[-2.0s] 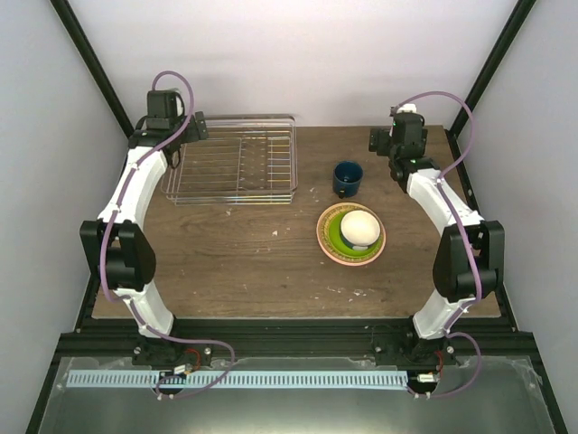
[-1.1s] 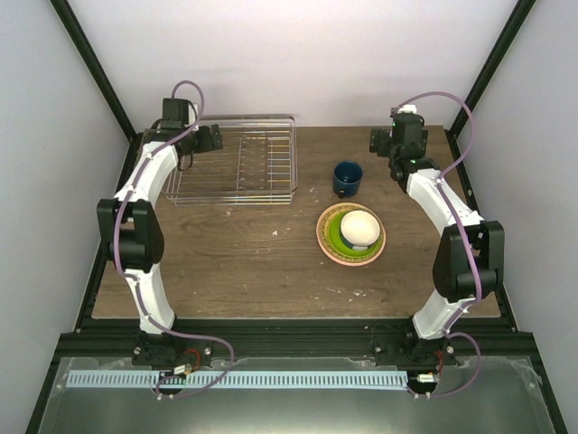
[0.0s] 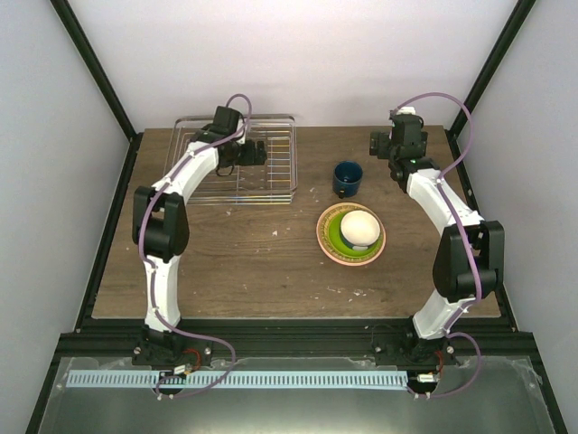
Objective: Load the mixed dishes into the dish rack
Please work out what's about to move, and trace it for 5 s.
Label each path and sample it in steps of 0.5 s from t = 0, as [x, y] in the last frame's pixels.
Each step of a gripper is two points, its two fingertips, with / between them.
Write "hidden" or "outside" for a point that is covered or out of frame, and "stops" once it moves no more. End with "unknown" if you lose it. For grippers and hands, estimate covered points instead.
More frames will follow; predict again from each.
wire dish rack: [232, 161] [232, 161] [232, 162] [234, 168] [236, 179] [239, 189] [241, 198] [241, 199] [240, 207] stops
robot's left gripper: [238, 159]/[266, 157] [236, 172]/[264, 170] [241, 179]/[269, 177] [244, 195]/[272, 192] [241, 212]/[270, 209] [246, 224]/[276, 221] [248, 236]/[278, 232] [247, 237]/[277, 233] [244, 246]/[274, 243] [239, 247]/[271, 244] [239, 172]/[272, 168]
robot's right gripper: [378, 135]/[413, 136] [377, 136]/[412, 136] [376, 136]/[411, 137] [375, 138]/[409, 138] [374, 133]/[409, 133] [373, 129]/[407, 129] [370, 132]/[404, 132] [369, 130]/[403, 130] [368, 132]/[402, 132] [367, 133]/[400, 135] [362, 139]/[394, 139]

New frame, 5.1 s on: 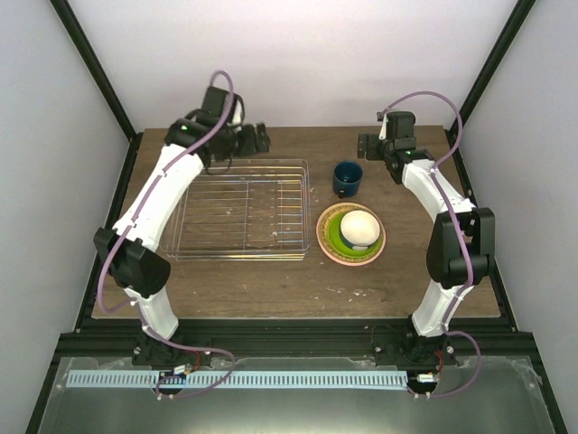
dark blue mug: [347, 179] [347, 179] [347, 179] [347, 179] [347, 179] [347, 179] [346, 178] [342, 175] [345, 165] [338, 135] [330, 123]
robot's left gripper: [236, 149]/[269, 142] [190, 108]/[226, 96] [193, 99]/[228, 92] [205, 115]/[239, 110] [211, 120]/[245, 116] [216, 126]/[248, 122] [220, 132]/[252, 128] [225, 135]/[256, 131] [237, 135]/[264, 126] [259, 121]/[278, 108] [286, 135]/[301, 123]
robot's right gripper: [360, 141]/[392, 141] [363, 139]/[395, 138] [360, 139]/[392, 137] [349, 160]/[375, 158] [345, 175]/[366, 173] [345, 176]/[364, 174] [348, 174]/[359, 173] [354, 172]/[355, 172] [357, 164]/[359, 164] [349, 129]/[351, 129] [340, 112]/[341, 112]

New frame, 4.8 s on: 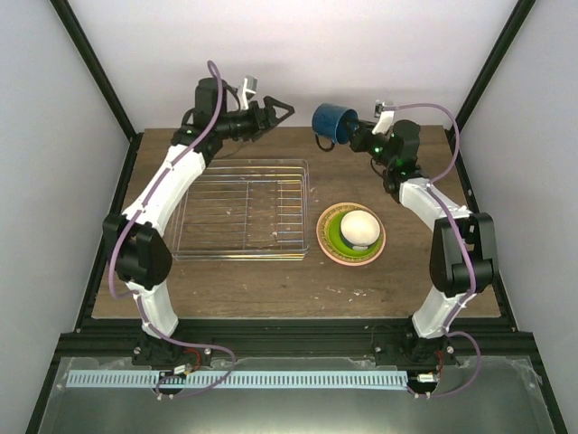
dark blue mug: [334, 124] [322, 120] [320, 118] [318, 120] [316, 122] [316, 121] [315, 124] [314, 127] [296, 127] [263, 131] [234, 154]
robot's left gripper: [278, 123]/[294, 111] [291, 136]/[305, 125] [300, 141]/[310, 130] [305, 140]/[311, 132] [307, 141]/[312, 134] [308, 141]/[311, 137] [309, 143]/[310, 140] [307, 146]/[308, 144] [287, 142]/[289, 140] [259, 145]/[261, 143] [230, 165]/[234, 164]
robot's right gripper: [345, 120]/[346, 120] [331, 114]/[332, 113] [327, 112]/[328, 112] [324, 116]/[325, 115] [321, 117]/[321, 117] [320, 117]/[321, 117] [320, 118]/[321, 118] [317, 123]/[319, 123] [316, 127]/[317, 127] [314, 136]/[319, 136] [316, 142]/[323, 142]

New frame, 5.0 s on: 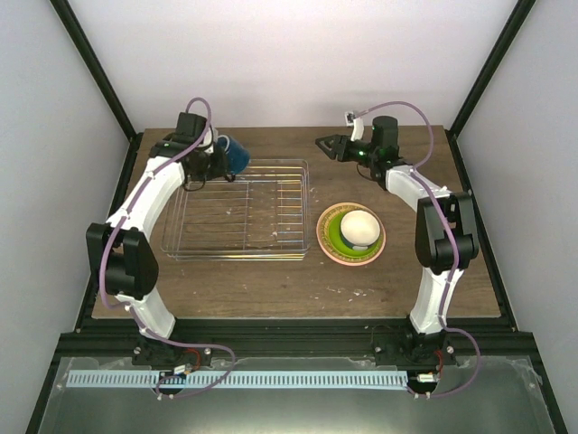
dark blue mug: [232, 156] [207, 180] [202, 188] stops
white and teal bowl: [359, 230] [359, 230] [359, 230] [359, 230] [359, 230] [359, 230] [359, 230] [359, 230] [359, 230] [358, 218] [355, 202]
robot's left gripper: [224, 169]/[227, 168] [200, 187]/[204, 187] [198, 196]/[202, 195] [199, 193]/[203, 193] [193, 195]/[210, 193] [207, 198]/[229, 197] [242, 177]/[266, 179] [262, 156]/[286, 161] stops
robot's right gripper: [316, 142]/[324, 141] [320, 142]/[330, 143] [320, 144]/[331, 144] [320, 142]/[332, 142] [317, 139]/[335, 138] [318, 145]/[336, 145] [331, 147]/[355, 149] [355, 166]/[382, 172] [366, 211]/[388, 217] [365, 220]/[377, 223] [368, 220]/[369, 220]

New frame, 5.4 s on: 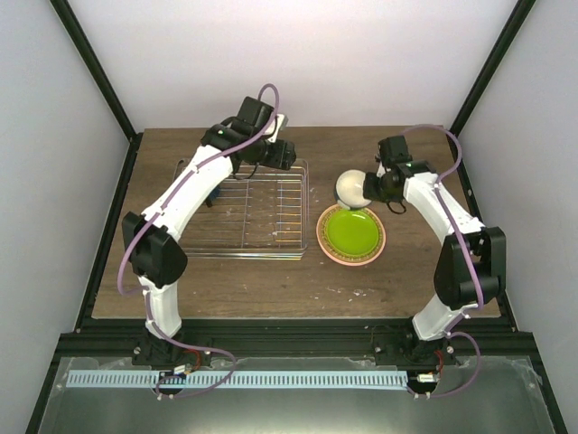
white and teal bowl: [353, 190] [340, 169] [325, 156] [310, 143] [309, 147] [308, 147] [306, 151] [305, 150] [304, 149] [302, 151] [293, 155]
robot's left gripper: [271, 155]/[295, 159] [281, 159]/[300, 155] [293, 159]/[308, 153] [292, 155]/[308, 150] [290, 154]/[305, 150] [289, 153]/[302, 150] [288, 156]/[302, 153] [287, 156]/[302, 153] [287, 157]/[302, 155] [286, 158]/[300, 155] [281, 160]/[295, 157]
robot's right gripper: [371, 193]/[372, 194] [362, 154]/[364, 154] [335, 147]/[337, 147] [322, 140]/[323, 140] [320, 144]/[321, 144] [320, 145]/[321, 145] [318, 149]/[319, 149] [317, 149]/[318, 149] [314, 148]/[315, 148] stops

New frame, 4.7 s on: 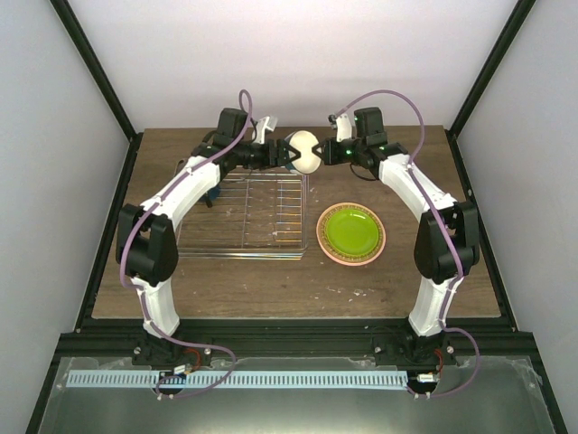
white and teal bowl: [302, 152] [285, 159] [269, 165] [231, 176] [200, 210] [198, 216] [198, 218] [199, 219] [201, 221] [202, 220] [208, 220]
robot's left gripper: [286, 158]/[299, 155] [269, 165]/[283, 161] [256, 169]/[273, 166] [208, 177]/[232, 177] [186, 206]/[210, 213] [185, 210]/[205, 220] [186, 210]/[205, 220] [188, 212]/[207, 223] [192, 214]/[215, 226] [195, 215]/[220, 227] [202, 214]/[228, 226]
robot's right gripper: [313, 150]/[314, 150] [307, 150]/[312, 149] [307, 150]/[314, 149] [304, 137]/[324, 134] [305, 138]/[327, 135] [307, 141]/[330, 137] [310, 140]/[333, 136] stops

